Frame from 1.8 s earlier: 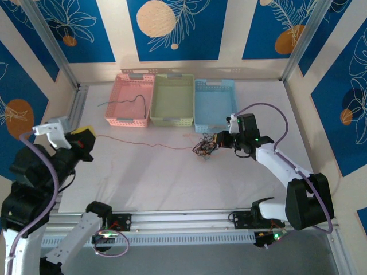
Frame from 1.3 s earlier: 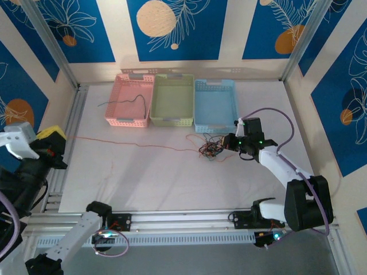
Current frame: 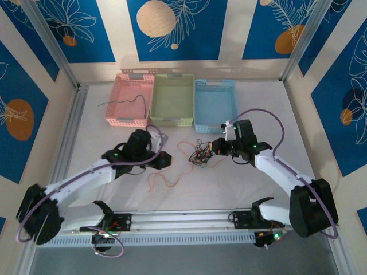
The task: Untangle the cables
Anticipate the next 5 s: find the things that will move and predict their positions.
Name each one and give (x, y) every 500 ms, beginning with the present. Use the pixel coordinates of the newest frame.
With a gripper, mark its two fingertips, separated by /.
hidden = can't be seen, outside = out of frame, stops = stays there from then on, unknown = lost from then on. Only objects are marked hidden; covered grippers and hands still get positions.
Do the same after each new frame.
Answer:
tangled cable bundle: (201, 154) (201, 153) (201, 153) (202, 152) (203, 151) (204, 151) (209, 150) (214, 151) stops
long orange cable: (179, 169) (178, 173) (177, 178) (178, 178) (178, 178) (179, 177) (181, 176) (188, 169) (189, 168) (189, 168) (182, 171)
short black cable: (201, 154) (201, 153) (201, 153) (202, 152) (203, 151) (204, 151) (209, 150) (214, 151) stops
robot's left gripper: (172, 160)/(173, 160) (194, 167)/(195, 167) (193, 168)/(196, 170) (191, 169)/(196, 172) (192, 170)/(195, 171) (193, 171)/(193, 171) (177, 155)/(178, 155) (156, 128)/(157, 129) (189, 160)/(199, 166) (201, 166)/(209, 172) (197, 169)/(197, 169)
robot's right gripper: (211, 146)/(212, 146) (211, 146)/(212, 146) (211, 145)/(211, 145) (212, 145)/(212, 145) (213, 145)/(213, 145) (214, 144)/(214, 144) (224, 143)/(224, 144) (230, 146)/(230, 146) stops

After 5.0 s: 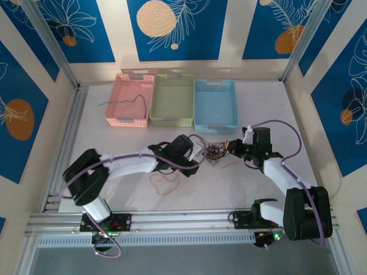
tangled cable bundle: (214, 151) (210, 147) (216, 146) (208, 150) (208, 151) (209, 153) (206, 154) (204, 154) (201, 155) (186, 162) (181, 160)
long orange cable: (182, 171) (176, 172) (188, 167) (188, 171) (190, 173) (190, 173) (189, 173) (186, 172) (184, 172) (173, 174) (171, 181)
short black cable: (214, 151) (210, 147) (216, 146) (208, 150) (208, 151) (209, 153) (206, 154) (204, 154) (201, 155) (186, 162) (181, 160)
robot's left gripper: (197, 168)/(197, 169) (165, 143)/(165, 143) (154, 137)/(154, 137) (182, 154)/(192, 160) (196, 165)/(207, 171) (204, 167)/(215, 176) (183, 157)/(195, 164) (177, 157)/(189, 163) (171, 149)/(184, 154) (161, 141)/(175, 144) (144, 134)/(158, 135)
robot's right gripper: (228, 146)/(228, 146) (226, 144)/(226, 144) (233, 144)/(233, 144) (222, 143)/(224, 144) (219, 140)/(225, 142) (220, 147)/(225, 149) (214, 165)/(220, 168) (215, 169)/(215, 169) (203, 150)/(203, 150) (188, 159)/(188, 159) (179, 154)/(179, 154)

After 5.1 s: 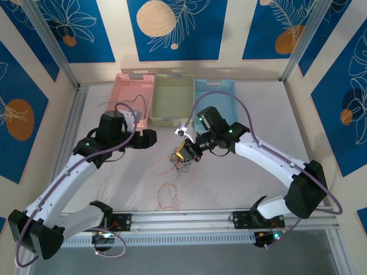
tangled cable bundle: (181, 159) (176, 174) (182, 173) (182, 173) (182, 172) (182, 174) (182, 173) (183, 173) (184, 173) (187, 173) (190, 166)
long orange cable: (171, 182) (177, 195) (183, 193) (184, 192) (184, 192) (184, 192) (185, 192) (186, 192) (188, 192) (193, 192) (200, 189)
short black cable: (181, 159) (176, 174) (182, 173) (182, 173) (182, 172) (182, 174) (182, 173) (184, 173) (185, 173) (188, 172) (192, 164)
robot's left gripper: (141, 135)/(156, 135) (145, 145)/(158, 145) (167, 159)/(179, 161) (177, 149)/(189, 153) (177, 146)/(185, 153) (179, 155)/(184, 160) (180, 159)/(182, 161) (174, 158)/(180, 163) (176, 156)/(183, 161) (176, 163)/(182, 166) (180, 161)/(181, 162)
robot's right gripper: (177, 154)/(177, 154) (196, 181)/(196, 181) (207, 171)/(207, 171) (207, 171)/(207, 171) (207, 170)/(207, 170) (207, 170)/(207, 170) (207, 170)/(207, 170) (207, 169)/(207, 169) (207, 164)/(207, 164) stops

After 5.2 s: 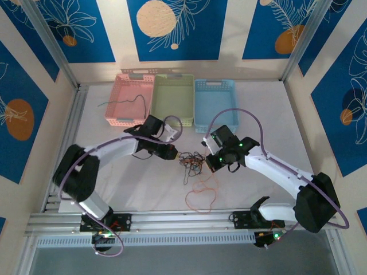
tangled cable bundle: (192, 163) (165, 148) (144, 146) (145, 150) (146, 152) (146, 152) (146, 153) (148, 154) stops
long orange cable: (203, 187) (196, 174) (187, 169) (179, 164) stops
short black cable: (194, 161) (168, 146) (148, 143) (150, 147) (151, 148) (150, 149) (151, 149) (152, 151) stops
robot's left gripper: (177, 156)/(178, 156) (145, 140)/(145, 140) (114, 145)/(114, 145) (125, 147)/(125, 147) (125, 148)/(126, 148) (125, 148)/(125, 148) (125, 148)/(125, 148) (123, 149)/(132, 149) (132, 147)/(143, 148) (156, 144)/(168, 148) (153, 145)/(163, 149)
robot's right gripper: (209, 163)/(209, 163) (216, 147)/(216, 147) (242, 138)/(242, 138) (199, 154)/(206, 152) (182, 156)/(189, 150) (178, 168)/(183, 159) (182, 171)/(185, 162) (191, 156)/(191, 156) (193, 159)/(193, 159) stops

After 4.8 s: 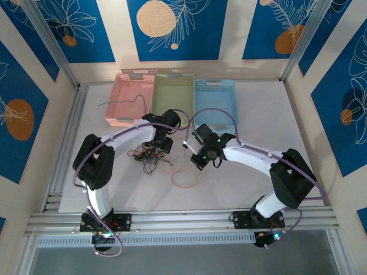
tangled cable bundle: (149, 156) (146, 155) (138, 148) (129, 146) (158, 159) (158, 163) stops
long orange cable: (179, 164) (179, 164) (183, 160) (193, 149) (206, 152) (204, 152) (202, 152) stops
short black cable: (154, 152) (151, 151) (142, 146) (108, 137) (92, 137) (127, 131) (152, 126) (183, 112) (214, 97) (223, 101) (225, 101)
robot's left gripper: (153, 145)/(165, 149) (157, 145)/(158, 146) (145, 136)/(146, 136) (90, 129)/(90, 129) (88, 134)/(89, 134) (120, 130)/(120, 130) (144, 126)/(144, 126) (192, 109)/(192, 109) (210, 96)/(211, 96) (207, 105)/(215, 105) (165, 125)/(177, 127)
robot's right gripper: (194, 161)/(195, 161) (195, 161)/(195, 161) (202, 154)/(202, 154) (243, 143)/(243, 143) (256, 141)/(256, 142) (246, 141)/(246, 142) (243, 146)/(243, 146) (237, 153)/(237, 153) stops

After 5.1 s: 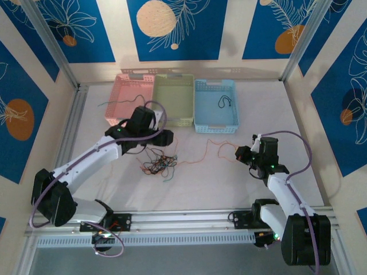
tangled cable bundle: (158, 163) (158, 163) (158, 163) (157, 163) (135, 148) (113, 153) (112, 152) (137, 155) (141, 155) stops
long orange cable: (201, 153) (201, 153) (201, 153) (200, 153) (193, 152) (187, 152) (187, 152) (187, 171) (188, 179) stops
robot's left gripper: (159, 135)/(171, 137) (151, 152)/(164, 150) (144, 151)/(158, 148) (154, 152)/(155, 152) (125, 133)/(125, 133) (81, 126)/(82, 126) (95, 126)/(96, 126) (132, 136)/(133, 136) (134, 133)/(135, 133) (132, 132)/(132, 132) (131, 132)/(131, 132)
robot's right gripper: (237, 151)/(237, 151) (237, 151)/(237, 151) (236, 151)/(236, 151) (236, 152)/(236, 152) (236, 152)/(236, 152) (238, 151)/(238, 151) (241, 151)/(243, 152) (219, 142)/(228, 144) (176, 168)/(183, 164) (151, 172)/(157, 167) (144, 176)/(149, 172)

